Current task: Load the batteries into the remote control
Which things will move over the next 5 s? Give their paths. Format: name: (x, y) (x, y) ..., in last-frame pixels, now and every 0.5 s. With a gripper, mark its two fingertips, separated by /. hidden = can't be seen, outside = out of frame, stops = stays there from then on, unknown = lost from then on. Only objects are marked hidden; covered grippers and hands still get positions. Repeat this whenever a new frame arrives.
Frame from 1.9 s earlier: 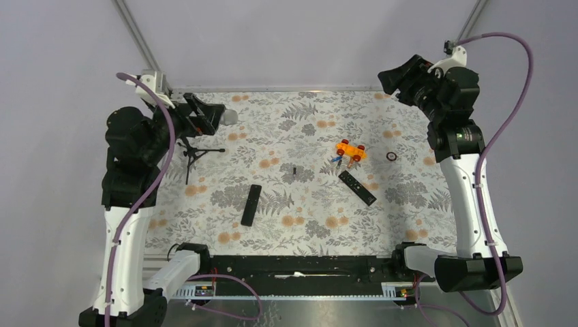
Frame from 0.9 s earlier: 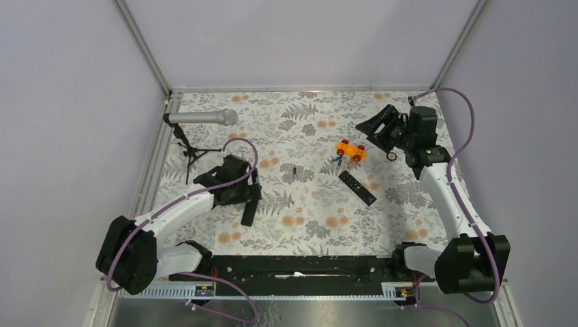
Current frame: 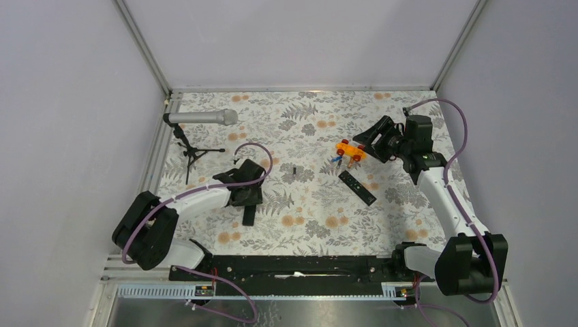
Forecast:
black remote control: (251, 205) (268, 187) (285, 169) (293, 151) (292, 149) (287, 152) (282, 154) (272, 147) stops
black battery cover: (248, 218) (267, 202) (285, 185) (293, 170) (293, 168) hidden hidden (283, 161) stops
robot's left gripper: (246, 202)/(257, 201) (259, 193)/(268, 191) (284, 167)/(291, 162) (293, 148)/(296, 143) (287, 152)/(296, 140) (281, 149)/(293, 141) (284, 152)/(286, 151) (272, 141)/(273, 140) stops
robot's right gripper: (354, 138)/(364, 148) (320, 158)/(331, 163) (293, 172)/(301, 172) (287, 167)/(290, 168) (284, 163)/(287, 163) (282, 169)/(290, 165) (276, 173)/(293, 166) (275, 156)/(291, 158) (277, 149)/(287, 161) (276, 155)/(280, 163) (281, 160)/(284, 168)

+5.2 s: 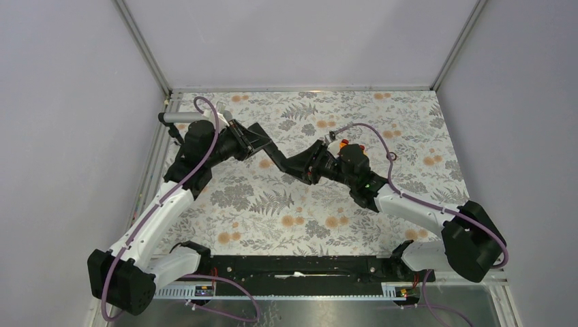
black remote control: (269, 147) (268, 146) (268, 146) (268, 148) (263, 159) (260, 167) (259, 173) (255, 173) (248, 174) stops
black battery cover: (282, 163) (279, 162) (280, 162) (281, 162) (307, 165) (319, 184) (324, 202) stops
robot's left gripper: (269, 141)/(270, 140) (268, 140)/(269, 139) (268, 141)/(269, 140) (269, 143)/(270, 142) (263, 152)/(265, 151) (260, 163)/(262, 163) (260, 168)/(262, 167) (255, 168)/(257, 167) (243, 170)/(245, 169) stops
robot's right gripper: (282, 161)/(285, 168) (284, 162)/(285, 165) (284, 156)/(285, 161) (283, 156)/(283, 156) (308, 159)/(308, 159) (322, 189)/(322, 189) (323, 199)/(327, 203) (323, 178)/(337, 186) (287, 170)/(302, 171) (293, 176)/(301, 175) (297, 173)/(299, 173)

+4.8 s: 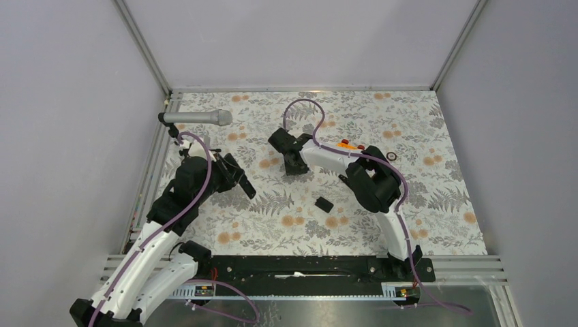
black remote control: (240, 176) (257, 179) (274, 182) (277, 177) (279, 172) (280, 170) (281, 170) (282, 169) (282, 169) (283, 167) (285, 161)
robot's left gripper: (240, 171)/(242, 170) (254, 171)/(256, 170) (278, 178)/(279, 178) (279, 167)/(280, 166) (281, 166)/(282, 165) (282, 166)/(283, 165) (283, 165)/(284, 164) (283, 165)/(285, 164) (284, 165)/(285, 164) (284, 164)/(285, 162) (285, 160)/(286, 159)
robot's right gripper: (295, 173)/(300, 172) (303, 176)/(303, 176) (309, 163)/(309, 163) (299, 171)/(299, 171) (291, 178)/(292, 178) (293, 187)/(293, 187) (293, 186)/(294, 186) (292, 186)/(295, 185) (291, 185)/(296, 184) (287, 182)/(298, 180) (291, 175)/(310, 177)

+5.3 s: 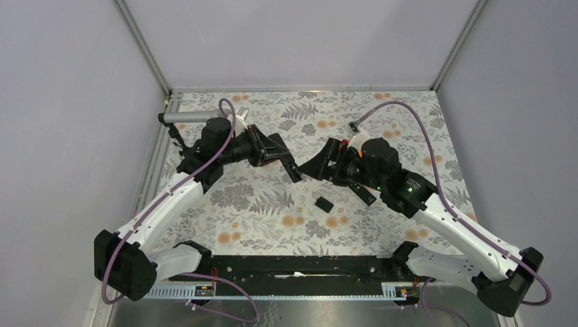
black remote control: (285, 158) (291, 143) (295, 129) (296, 130) (297, 131) (297, 137) (295, 147) (294, 164) (296, 181) (291, 183) (284, 179)
small dark battery: (294, 171) (300, 155) (307, 142) (307, 143) (307, 143) (306, 150) (303, 162) (299, 180) hidden (310, 207) (311, 208)
robot's left gripper: (287, 152)/(288, 151) (294, 127)/(295, 125) (298, 123)/(298, 121) (299, 123)/(299, 120) (300, 125)/(300, 122) (300, 132)/(300, 130) (298, 142)/(299, 141) (293, 161)/(295, 160) (296, 184)/(298, 184) (290, 183)/(292, 183) (284, 172)/(287, 171)
robot's right gripper: (299, 167)/(317, 172) (300, 152)/(310, 161) (310, 139)/(314, 151) (315, 136)/(316, 144) (314, 137)/(315, 143) (313, 138)/(317, 149) (306, 150)/(319, 152) (301, 166)/(315, 167) (314, 197)/(325, 199) (310, 197)/(324, 199) (314, 203)/(320, 204)

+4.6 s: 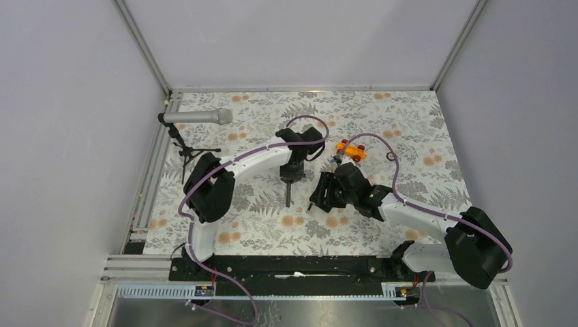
black remote control: (289, 182) (282, 178) (276, 172) (270, 168) (292, 172) (303, 174) stops
small dark battery: (310, 207) (311, 208) (312, 209) (312, 209) (314, 193) hidden hidden hidden hidden hidden hidden
robot's left gripper: (288, 182)/(290, 182) (281, 169)/(283, 169) (276, 167)/(278, 167) (268, 163)/(271, 163) (295, 170)/(297, 171) (308, 167)/(310, 167) stops
robot's right gripper: (311, 198)/(324, 199) (312, 203)/(319, 205) (308, 208)/(315, 209) (314, 208)/(314, 208) (319, 189)/(319, 189) (307, 185)/(307, 185) (310, 189)/(310, 189) (310, 190)/(310, 190) (308, 188)/(310, 188) stops

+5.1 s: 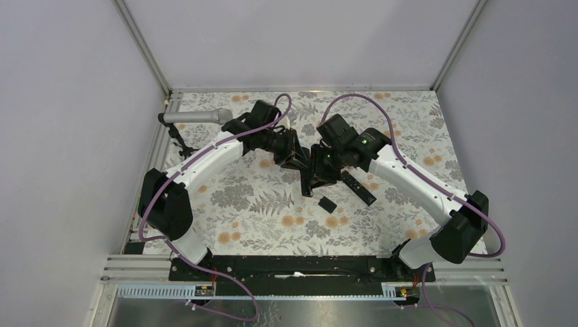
black remote control: (305, 173) (306, 168) (309, 161) (311, 157) (314, 153) (314, 151) (314, 150) (314, 149) (314, 146) (315, 143) (316, 141)
small dark battery: hidden (308, 182) (311, 175) (315, 170) (318, 166) (319, 164) (318, 163) (318, 162) (319, 159) (319, 155) (321, 151)
robot's left gripper: (309, 168)/(311, 167) (308, 167)/(309, 166) (309, 160)/(311, 159) (314, 153)/(316, 151) (315, 149)/(317, 147) (316, 148)/(318, 146) (317, 147)/(318, 145) (316, 146)/(317, 144) (319, 142)/(319, 140) (319, 140)/(319, 138) (320, 134)/(321, 132)
robot's right gripper: (306, 184)/(312, 185) (304, 180)/(314, 182) (307, 168)/(324, 177) (316, 160)/(325, 167) (316, 157)/(324, 164) (318, 160)/(326, 166) (320, 162)/(325, 166) (318, 160)/(321, 164) (319, 156)/(324, 163) (320, 149)/(330, 162) (324, 146)/(329, 154)

